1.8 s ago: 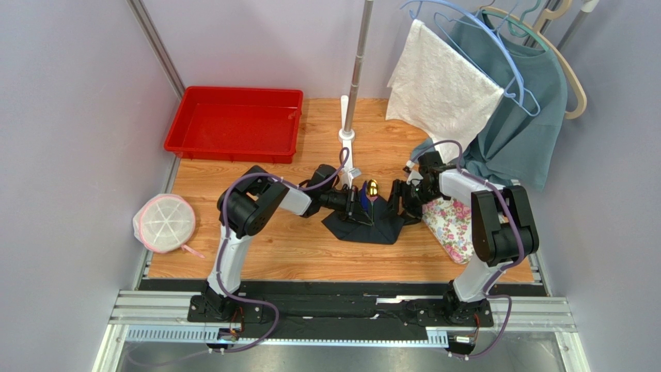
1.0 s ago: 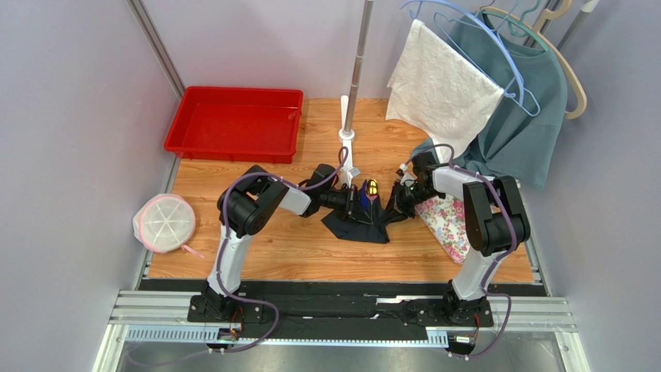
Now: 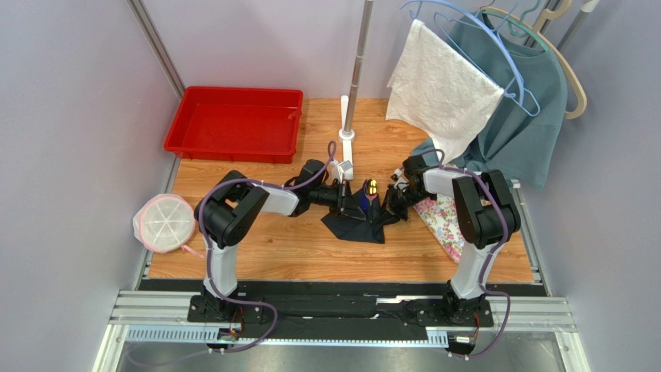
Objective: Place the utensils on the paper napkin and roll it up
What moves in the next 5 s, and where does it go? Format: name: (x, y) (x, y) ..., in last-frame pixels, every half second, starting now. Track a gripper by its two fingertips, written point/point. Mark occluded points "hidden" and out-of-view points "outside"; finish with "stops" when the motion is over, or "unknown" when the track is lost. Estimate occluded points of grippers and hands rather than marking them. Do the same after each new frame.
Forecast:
robot's left gripper: (366, 217)/(366, 217) (360, 228)/(360, 228) (360, 227)/(360, 227) (360, 227)/(360, 227) (360, 227)/(360, 227) (360, 227)/(360, 227) (348, 219)/(351, 218) (345, 210)/(348, 208) (348, 211)/(349, 210) (363, 212)/(363, 213) (368, 225)/(368, 225)
robot's right gripper: (373, 225)/(373, 225) (372, 221)/(372, 221) (366, 221)/(366, 221) (364, 221)/(364, 221) (364, 221)/(364, 221) (362, 220)/(362, 220) (356, 215)/(365, 225) (352, 210)/(366, 228) stops

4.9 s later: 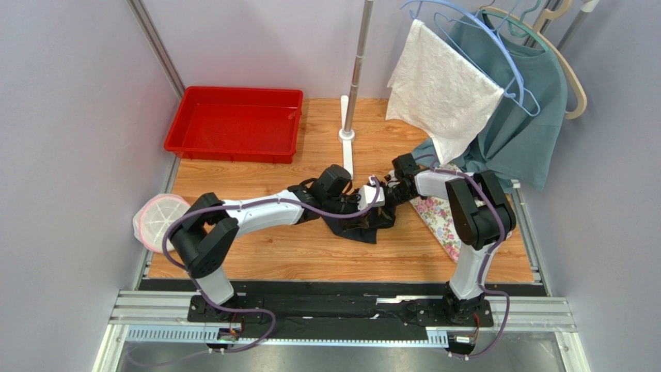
robot's right gripper: (351, 211)/(365, 228) (351, 211)/(366, 229) (352, 210)/(364, 224) (360, 212)/(360, 212) stops

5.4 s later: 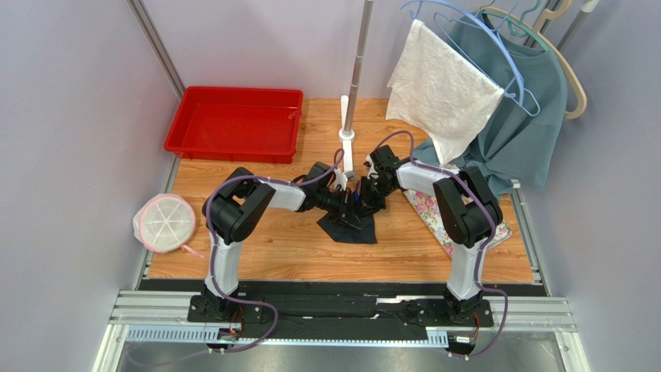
robot's left gripper: (360, 227)/(360, 227) (349, 221)/(349, 221) (360, 223)/(360, 223) (362, 221)/(362, 221) (362, 222)/(362, 222) (358, 222)/(358, 222) (369, 230)/(370, 230) (369, 237)/(370, 237) (359, 219)/(360, 219) stops
robot's right gripper: (356, 216)/(356, 216) (357, 216)/(357, 216) (358, 217)/(358, 217) (362, 210)/(365, 212) (363, 208)/(364, 209) (363, 218)/(363, 218) (362, 218)/(362, 218) (362, 218)/(362, 218) (362, 218)/(362, 218) (361, 217)/(361, 217) (360, 201)/(361, 201)

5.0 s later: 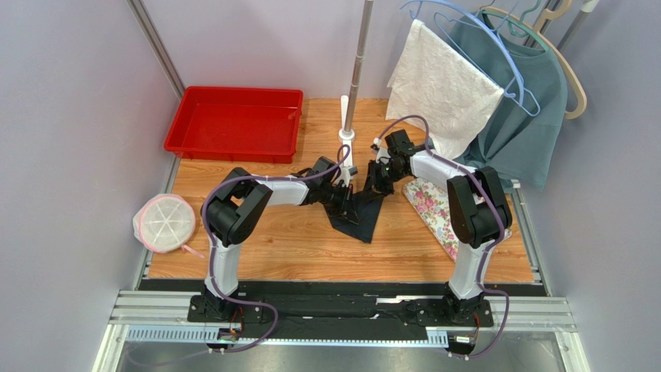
black paper napkin: (355, 215) (354, 216) (353, 216) (350, 216) (350, 215) (347, 216) (344, 217) stops
robot's left gripper: (357, 222)/(357, 222) (357, 222)/(357, 222) (358, 219)/(360, 219) (360, 228)/(360, 228) (360, 228)/(360, 228) (344, 217)/(354, 217) (305, 208)/(322, 204) (333, 215)/(345, 213) (340, 208)/(350, 206) (324, 224)/(334, 218) (333, 234)/(344, 222)
robot's right gripper: (360, 201)/(361, 201) (360, 215)/(360, 215) (359, 215)/(359, 215) (356, 213)/(358, 214) (359, 209)/(360, 210) (356, 213)/(356, 213) (350, 216)/(350, 216) stops

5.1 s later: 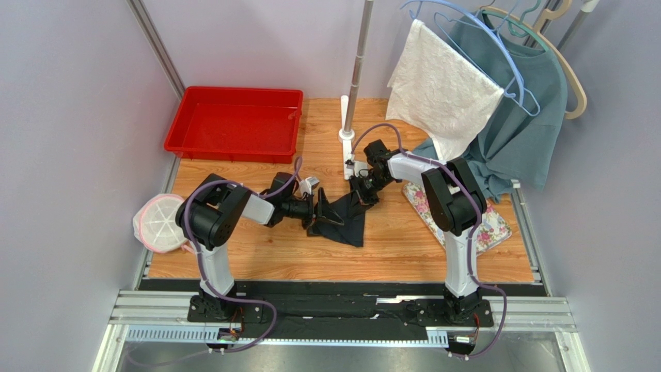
black paper napkin: (340, 220) (343, 219) (349, 219) (352, 219) (352, 218) (353, 218) (353, 218) (354, 218) stops
robot's left gripper: (333, 233)/(343, 222) (324, 217)/(329, 214) (345, 217)/(346, 217) (347, 223)/(349, 223) (346, 221)/(346, 221) (346, 221)/(346, 221) (346, 220)/(346, 220) (352, 216)/(352, 216) (363, 219)/(363, 219) (366, 223)/(366, 223) (367, 225)/(367, 225)

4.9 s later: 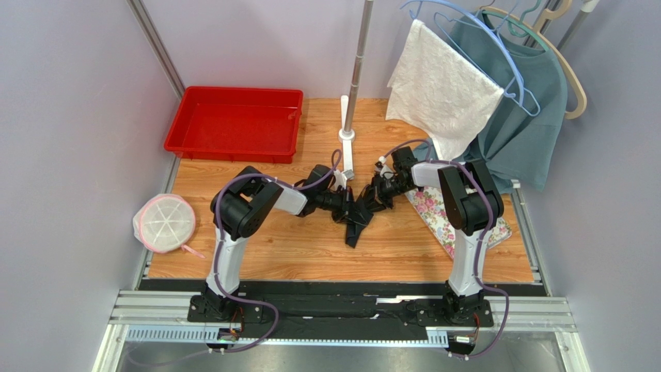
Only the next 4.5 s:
robot's right gripper: (358, 213)/(358, 213) (370, 200)/(370, 200) (367, 201)/(372, 203) (364, 196)/(373, 201) (359, 193)/(369, 201) (359, 194)/(368, 202) (362, 200)/(370, 205) (363, 196)/(367, 198) (361, 210)/(363, 211) (362, 211)/(364, 212)

